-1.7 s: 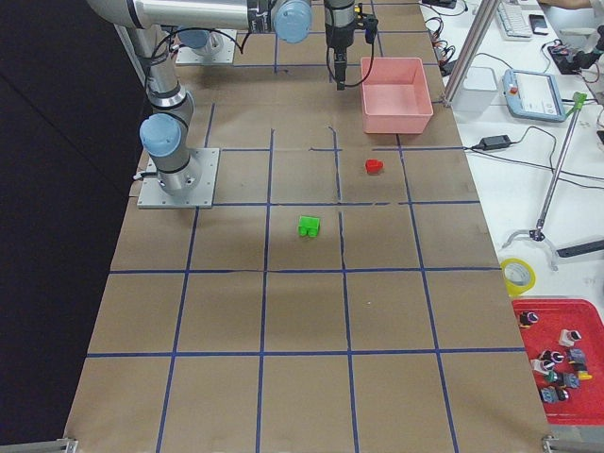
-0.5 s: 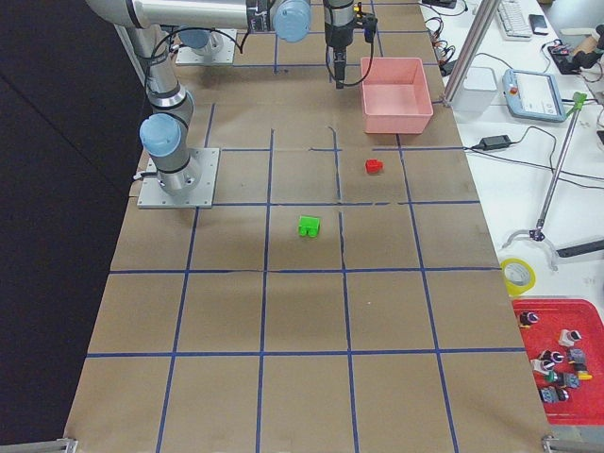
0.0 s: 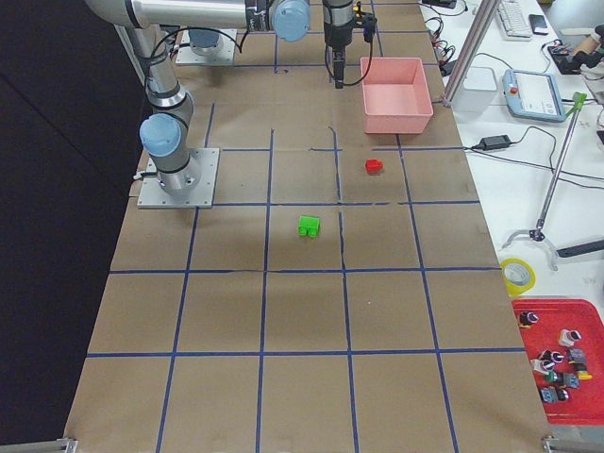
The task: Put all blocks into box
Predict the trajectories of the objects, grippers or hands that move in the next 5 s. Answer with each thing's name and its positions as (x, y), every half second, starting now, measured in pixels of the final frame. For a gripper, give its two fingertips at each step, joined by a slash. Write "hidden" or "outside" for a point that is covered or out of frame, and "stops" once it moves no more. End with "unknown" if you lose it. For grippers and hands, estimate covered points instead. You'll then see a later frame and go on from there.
robot's left gripper: outside outside outside outside outside outside outside (310, 8)/(292, 9) (312, 14)/(295, 16) (313, 19)/(295, 21) (310, 22)/(293, 23)
robot's right gripper: (340, 70)/(340, 88) (340, 70)/(340, 89) (337, 75)/(336, 94) (332, 78)/(332, 97) (332, 80)/(335, 99) (336, 103)/(339, 123) (334, 133)/(336, 156) (329, 149)/(331, 173) (325, 175)/(327, 199) (324, 189)/(325, 214) (324, 194)/(325, 219)

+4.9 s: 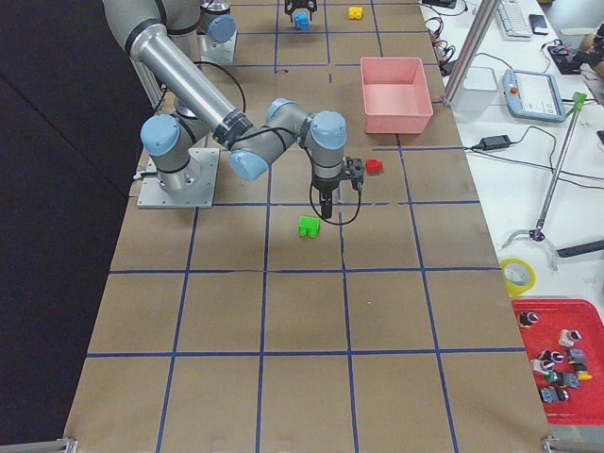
green block: (309, 226) (309, 226) (309, 226) (309, 226) (309, 226) (309, 226) (309, 227) (309, 228) (315, 227) (340, 211) (374, 174)
blue block: (301, 21) (301, 21) (301, 20) (302, 16) (303, 13) hidden hidden hidden hidden (389, 36) (390, 60)
robot's left gripper: (311, 21)/(293, 23) (309, 22)/(292, 23) (308, 24)/(291, 25) (307, 24)/(295, 25) (311, 15)/(300, 16) outside outside outside (389, 3)/(387, 9) (392, 38)/(394, 45) (394, 60)/(395, 68)
robot's right gripper: (324, 193)/(325, 218) (320, 198)/(320, 222) (311, 204)/(311, 228) (309, 209)/(308, 233) (310, 214)/(311, 238) (310, 217)/(312, 240) (308, 217)/(311, 240) (306, 225)/(309, 241) (311, 223)/(315, 239) (342, 207)/(349, 222) (373, 172)/(383, 186)

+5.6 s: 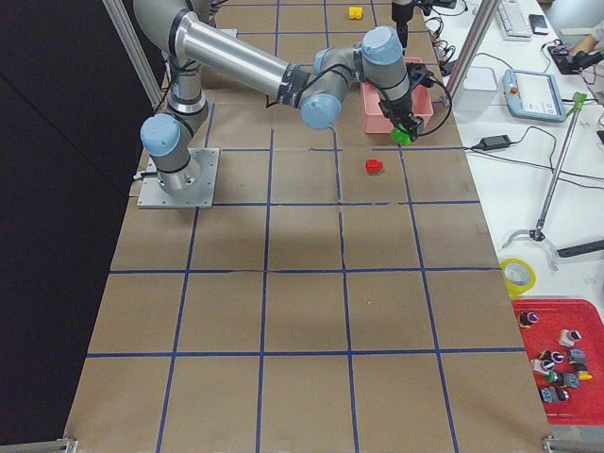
green block: (402, 135) (407, 85) (405, 67) (404, 50) (399, 69) (393, 92) hidden hidden (392, 97) stops
robot's left gripper: (400, 43)/(402, 55) outside outside outside outside (358, 4)/(361, 12) (356, 11)/(358, 20) (355, 13)/(356, 19) (357, 5)/(358, 11) outside outside/(389, 4)
robot's right gripper: (400, 130)/(414, 140) (406, 81)/(419, 90) (402, 51)/(412, 62) (402, 47)/(411, 57) (394, 47)/(408, 62) (391, 61)/(404, 79) (375, 98)/(384, 118) (375, 124)/(381, 144) (374, 146)/(378, 165) (375, 158)/(378, 176) (368, 161)/(371, 178)

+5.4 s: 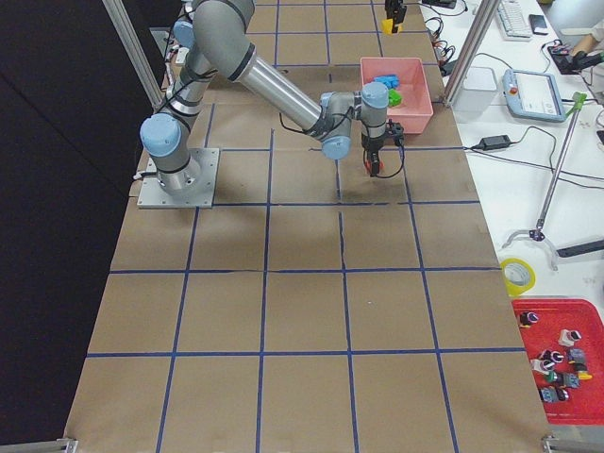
red block: (374, 166) (375, 166) (380, 158) (397, 125) (414, 92) (416, 71) hidden hidden hidden hidden hidden
yellow block: (391, 26) (388, 52) (386, 71) (385, 74) stops
robot's left gripper: (389, 28)/(394, 35) (390, 61)/(395, 68) (391, 54)/(399, 65) (386, 16)/(393, 28) outside outside outside outside stops
robot's right gripper: (370, 160)/(373, 176) (371, 164)/(373, 175) (374, 162)/(375, 169) (388, 141)/(391, 148) (410, 95)/(417, 100) (409, 68)/(417, 72) (405, 64)/(414, 68) (397, 66)/(412, 75) (392, 65)/(412, 76) (380, 67)/(399, 81) (354, 56)/(368, 75)

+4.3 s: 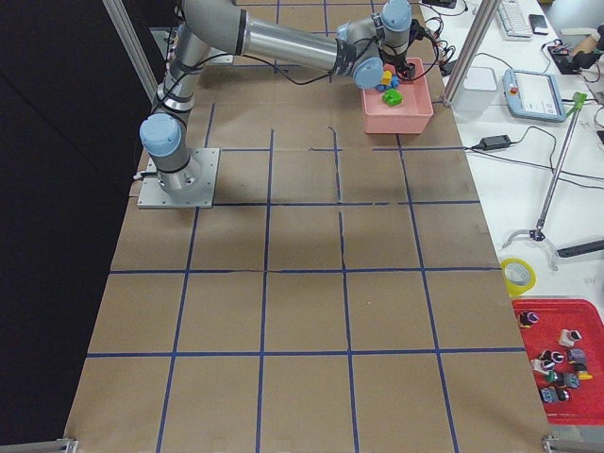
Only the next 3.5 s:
robot's right gripper: (385, 67)/(404, 80) (362, 60)/(378, 78) (328, 53)/(334, 73) (300, 66)/(299, 85) (300, 70)/(298, 89) (305, 69)/(304, 87) stops

